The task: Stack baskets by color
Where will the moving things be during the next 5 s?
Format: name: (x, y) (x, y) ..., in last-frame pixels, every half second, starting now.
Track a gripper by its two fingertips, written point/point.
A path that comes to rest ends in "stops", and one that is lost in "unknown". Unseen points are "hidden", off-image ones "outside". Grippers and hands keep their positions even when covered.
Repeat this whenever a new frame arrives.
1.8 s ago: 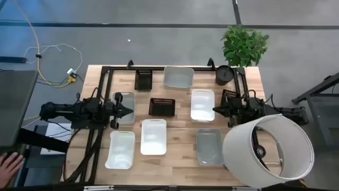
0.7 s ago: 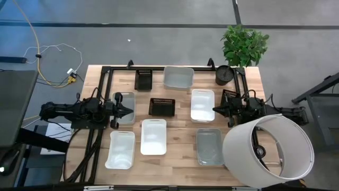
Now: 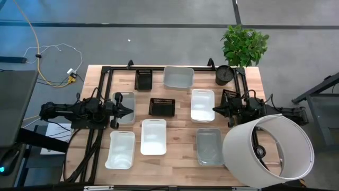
robot's right gripper: (212, 109)/(212, 109) (212, 109)/(212, 109) (212, 109)/(212, 109) (212, 109)/(212, 109) (212, 109)/(212, 109) (222, 96)/(222, 96) (220, 83)/(220, 83) (227, 97)/(234, 98) (232, 102)/(240, 103) (232, 99)/(240, 100) (235, 100)/(242, 101)

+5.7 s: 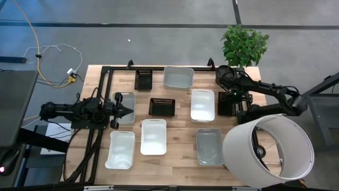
black slotted basket: (227, 104) (227, 95) (209, 99) (181, 104) (166, 106) (166, 107) (169, 108) stops
black slotted basket: (162, 107) (162, 107) (162, 107) (162, 107) (162, 107) (166, 108) (169, 109) stops
robot's right gripper: (234, 104)/(234, 104) (237, 91)/(237, 91) (212, 95)/(212, 95) (176, 97)/(176, 97) (158, 97)/(158, 97) (163, 99)/(163, 99) (165, 100)/(165, 100) (166, 105)/(165, 100) (166, 103)/(165, 95) (170, 110)/(170, 104) (181, 98)/(184, 93)

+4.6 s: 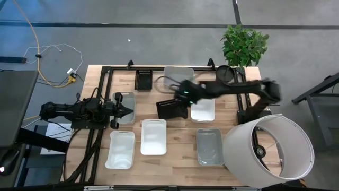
robot's left gripper: (133, 112)/(133, 112) (133, 111)/(133, 111) (132, 108)/(132, 109) (132, 108)/(132, 108) (132, 106)/(132, 107) (132, 101)/(132, 102) (130, 94)/(129, 99) (129, 75)/(133, 82) (142, 72)/(146, 79) (144, 84)/(146, 92) (144, 86)/(145, 93)
robot's right gripper: (174, 111)/(176, 104) (184, 100)/(186, 95) (185, 105)/(186, 103) (188, 109)/(188, 109) (199, 101)/(199, 101) stops

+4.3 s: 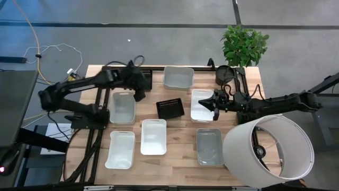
black slotted basket: (144, 80) (144, 80) (144, 79) (144, 77) (148, 75) (150, 99) (158, 101) (166, 102) (171, 102) (172, 105) (173, 108)
robot's left gripper: (143, 82)/(146, 89) (146, 85)/(147, 93) (144, 88)/(145, 93) (145, 85)/(145, 85) (148, 90)/(148, 90) (146, 119)/(146, 119) (150, 120)/(150, 120) (159, 114)/(159, 114) (161, 110)/(161, 110) (159, 113)/(159, 113) (165, 112)/(163, 113)

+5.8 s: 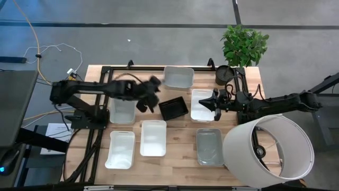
white plastic basket: (203, 106) (203, 106) (203, 106) (203, 106) (203, 106) (203, 106) (203, 106) (203, 106) (203, 106) (202, 101) (188, 101)
robot's left gripper: (160, 91)/(157, 97) (147, 82)/(148, 89) (139, 86)/(139, 92) (139, 86)/(139, 92) (138, 85)/(139, 91) (138, 88)/(138, 94) (137, 83)/(137, 89) (137, 83)/(137, 88) (137, 83)/(137, 88) (137, 83)/(137, 88) (137, 86)/(137, 91)
robot's right gripper: (199, 101)/(199, 101) (199, 101)/(199, 101) (200, 100)/(200, 100) (200, 97)/(200, 97) (200, 96)/(200, 96) (198, 94)/(198, 94) (215, 102)/(215, 102) (209, 105)/(216, 104) (209, 108)/(214, 107) (210, 101)/(210, 101) (197, 90)/(197, 90)

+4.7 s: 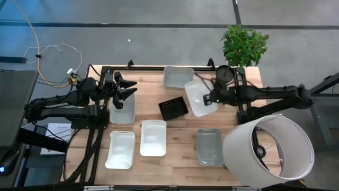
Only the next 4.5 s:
white plastic basket: (201, 97) (179, 103) (175, 109) (169, 117) (160, 130) (157, 137) (163, 136) (165, 133) (171, 133) (173, 133)
white plastic basket: (153, 138) (153, 138) (153, 138) (153, 138) (153, 138) (156, 138) (161, 137) (164, 134) (168, 134) (172, 133)
robot's left gripper: (137, 83)/(137, 88) (138, 91)/(136, 97) (138, 91)/(137, 97) (138, 89)/(137, 95) (137, 86)/(137, 92) stops
robot's right gripper: (210, 93)/(210, 93) (187, 95)/(187, 95) (178, 100)/(178, 100) (171, 105)/(171, 105) (151, 122)/(151, 122) (147, 130)/(147, 130) (154, 131)/(154, 131) (157, 129)/(157, 129) (162, 130)/(162, 130) (162, 131)/(162, 131)

